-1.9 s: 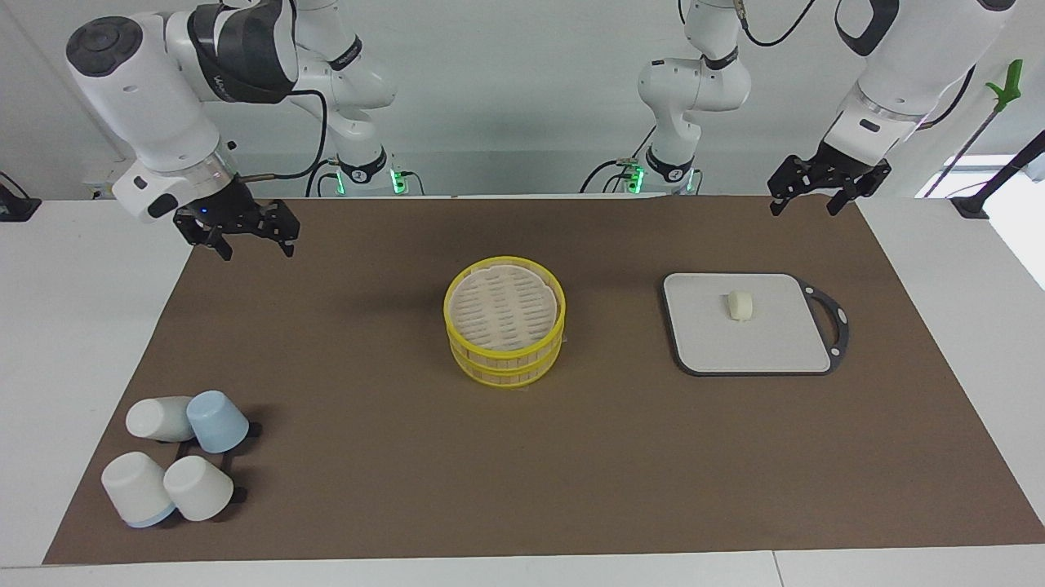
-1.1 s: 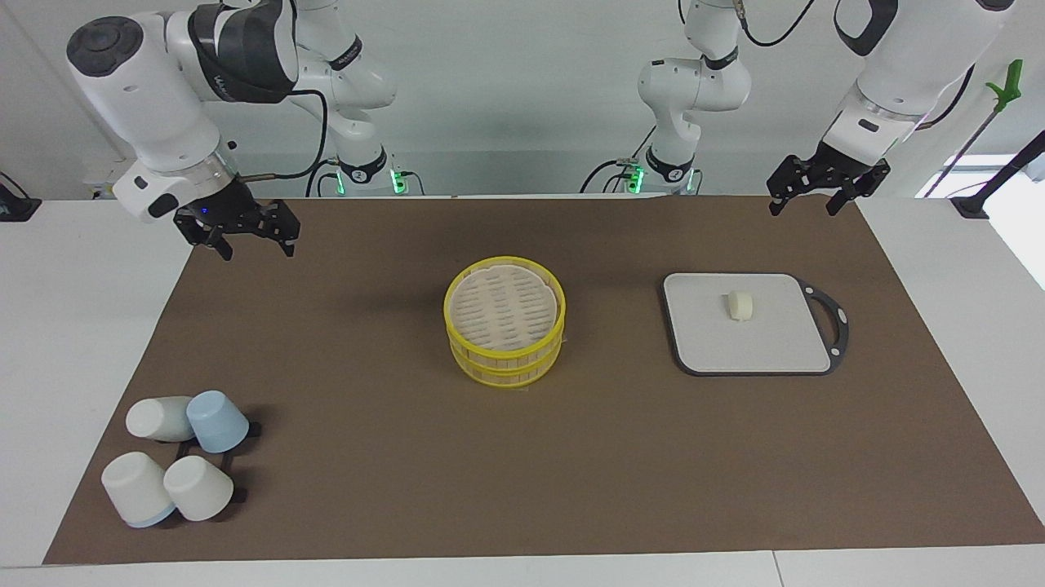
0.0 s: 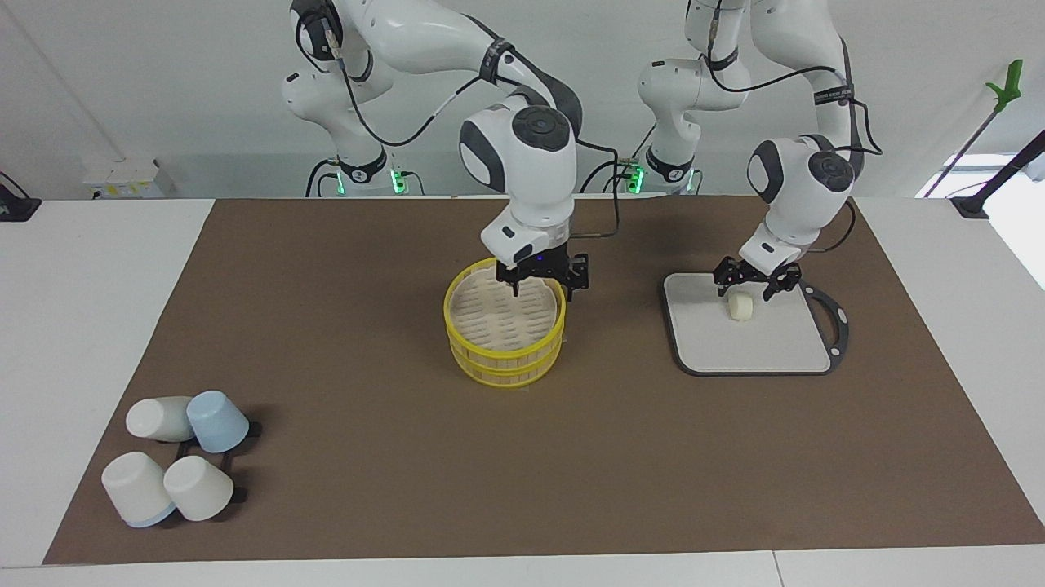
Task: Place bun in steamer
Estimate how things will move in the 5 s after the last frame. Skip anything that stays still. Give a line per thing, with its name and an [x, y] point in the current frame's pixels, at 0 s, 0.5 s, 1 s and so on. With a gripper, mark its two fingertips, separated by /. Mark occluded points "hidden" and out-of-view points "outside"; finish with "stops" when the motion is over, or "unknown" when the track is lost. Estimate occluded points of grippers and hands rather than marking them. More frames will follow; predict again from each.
yellow-rimmed steamer lid: [505, 310] [505, 310] [505, 310] [505, 310] [461, 331] [343, 373] [260, 393] [252, 393] [255, 389] [292, 377] [438, 329]
small white bun: [740, 305] [740, 305] [741, 308] [748, 307] [762, 279] [675, 276] [558, 299] [516, 318] stops
robot's left gripper: [723, 295]/[765, 298] [723, 305]/[762, 309] [734, 309]/[745, 311] [745, 302]/[757, 304] [759, 276]/[772, 277] [672, 275]/[685, 274] [533, 302]/[546, 301] [505, 323]/[517, 321] [492, 325]/[524, 320] [526, 309]/[570, 299] [666, 287]/[711, 276]
robot's right gripper: [521, 295]/[569, 299] [550, 301]/[597, 302] [545, 303]/[590, 305] [557, 309]/[569, 310] [530, 324]/[534, 324] [406, 358]/[411, 358] [323, 368]/[328, 367] [323, 367]/[328, 367] [328, 364]/[333, 363] [364, 359]/[369, 359] [504, 325]/[509, 325]

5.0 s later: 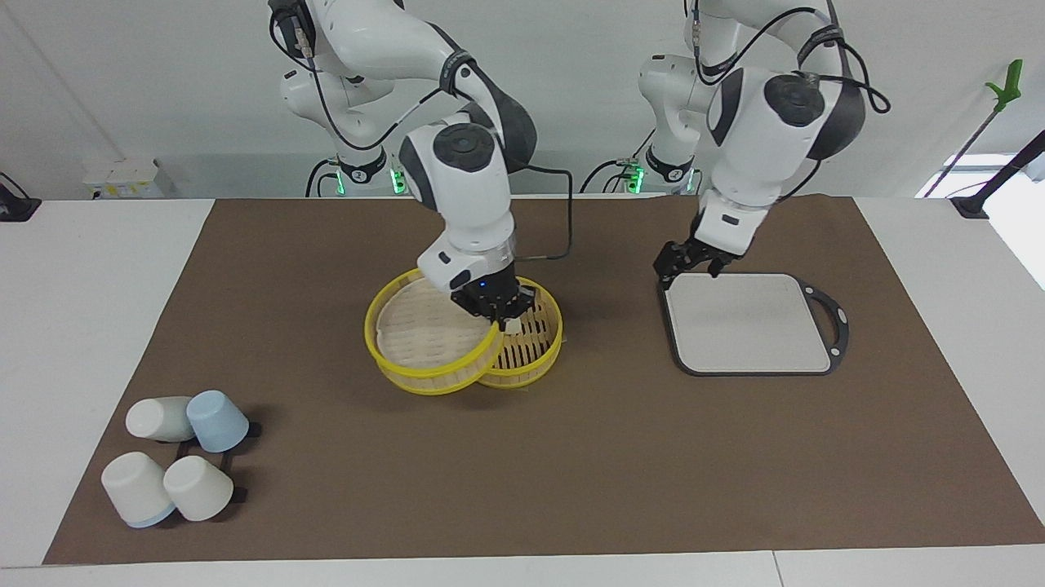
yellow-rimmed steamer lid: [433, 331] [486, 310] [508, 311] stops
robot's left gripper: [651, 290]/[696, 278] [749, 245]/[797, 241] [755, 214]/[805, 212] [766, 225]/[817, 225] [773, 225]/[825, 224] stops
robot's right gripper: [492, 330]/[497, 330] [561, 312]/[565, 312] [566, 317]/[570, 317] [563, 320]/[567, 321] [560, 320]/[564, 321] [554, 320]/[565, 322] [480, 315]/[532, 316] [343, 298]/[402, 290] [264, 280]/[322, 276] [252, 270]/[307, 267] [243, 270]/[298, 268]

